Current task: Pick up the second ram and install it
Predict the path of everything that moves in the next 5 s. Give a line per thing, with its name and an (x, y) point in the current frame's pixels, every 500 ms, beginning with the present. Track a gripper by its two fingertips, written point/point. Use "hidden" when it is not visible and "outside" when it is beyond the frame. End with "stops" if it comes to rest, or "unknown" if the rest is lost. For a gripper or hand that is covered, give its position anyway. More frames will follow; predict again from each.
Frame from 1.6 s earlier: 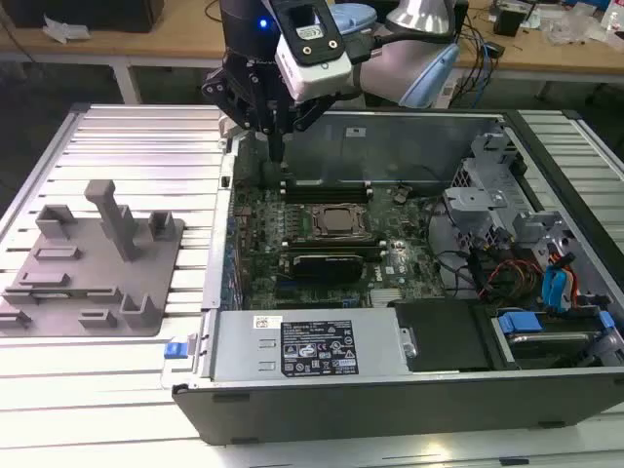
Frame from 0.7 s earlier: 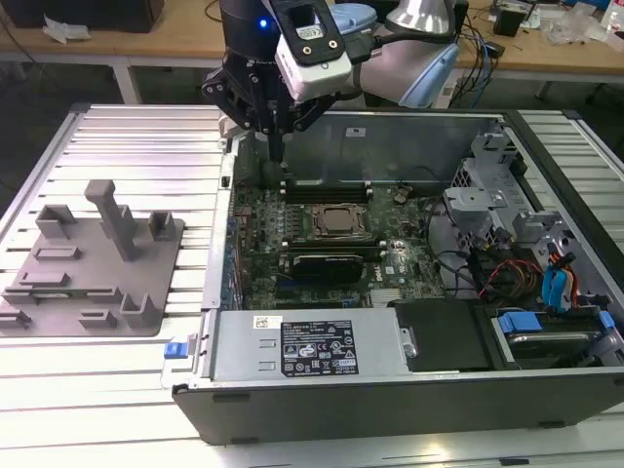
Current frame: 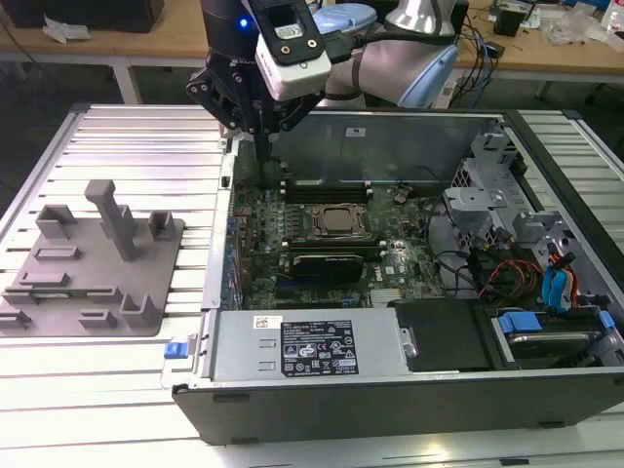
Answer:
gripper: (262, 175)/(262, 175) (252, 176)/(252, 176) (241, 176)/(241, 176) (229, 176)/(229, 176) (220, 176)/(220, 176) (208, 176)/(208, 176) (198, 176)/(198, 176) (187, 177)/(187, 177) (174, 177)/(174, 177) (164, 177)/(164, 177) (158, 177)/(158, 177)

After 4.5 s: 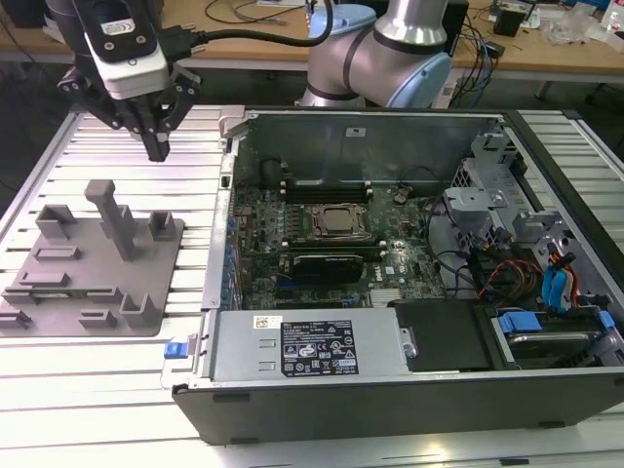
gripper: (164, 177)/(164, 177) (158, 177)/(158, 177) (153, 177)/(153, 177) (145, 177)/(145, 177) (136, 177)/(136, 177) (124, 177)/(124, 177) (111, 177)/(111, 177) (98, 178)/(98, 178) (85, 178)/(85, 178) (65, 179)/(65, 179) (55, 186)/(55, 186)

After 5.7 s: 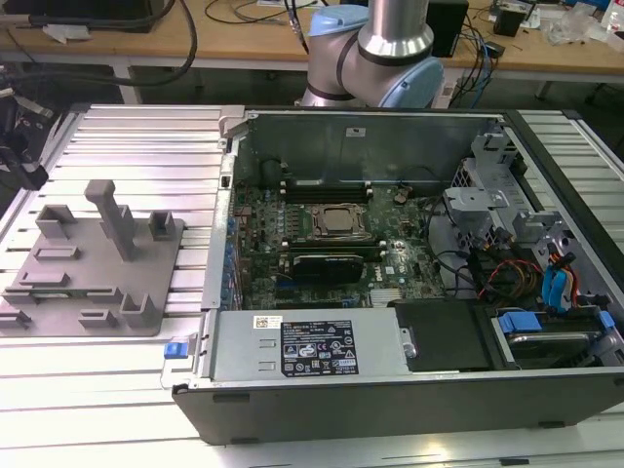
gripper: (44, 203)/(44, 203) (43, 213)/(43, 213) (43, 222)/(43, 222) (39, 233)/(39, 233) stops

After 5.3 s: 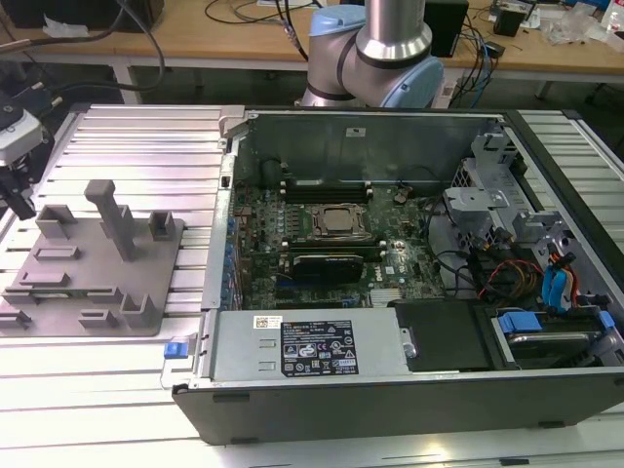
gripper: (34, 233)/(34, 233) (33, 233)/(33, 233) (32, 234)/(32, 234) (32, 235)/(32, 235) (32, 238)/(32, 238) (35, 245)/(35, 245) (38, 251)/(38, 251) (39, 257)/(39, 257) (40, 268)/(40, 268) (43, 279)/(43, 279) (47, 285)/(47, 285)

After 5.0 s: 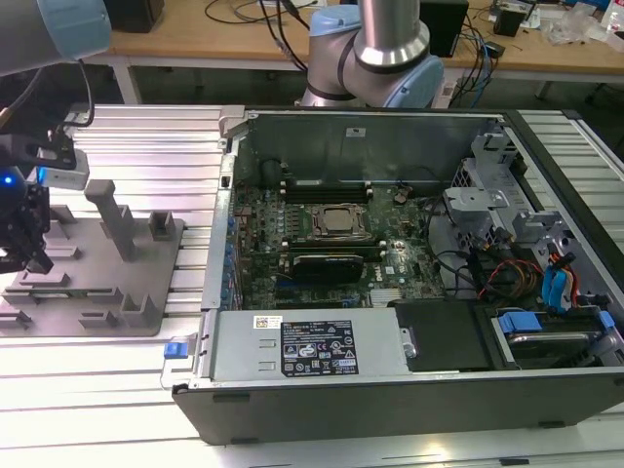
gripper: (47, 285)/(47, 285) (46, 288)/(46, 288) (49, 293)/(49, 293) (49, 295)/(49, 295) (49, 297)/(49, 297) (51, 292)/(47, 302) (52, 292)/(47, 305) (54, 297)/(50, 309) (56, 300)/(51, 312) stops

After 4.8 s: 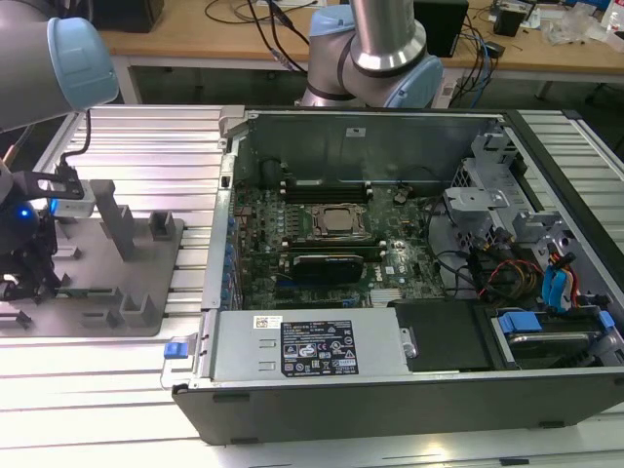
green RAM stick: (59, 293) (59, 293) (59, 293) (59, 293) (58, 292) (57, 291) (55, 288) (50, 281) (46, 274) (41, 268) (38, 263)
gripper: (55, 302)/(52, 310) (55, 303)/(52, 309) (53, 306)/(53, 306) (53, 306)/(53, 306) (52, 305)/(52, 305) (52, 305)/(52, 305) (49, 302)/(49, 302) (46, 297)/(46, 297) (40, 290)/(40, 290) (35, 283)/(35, 283) (29, 276)/(29, 276)

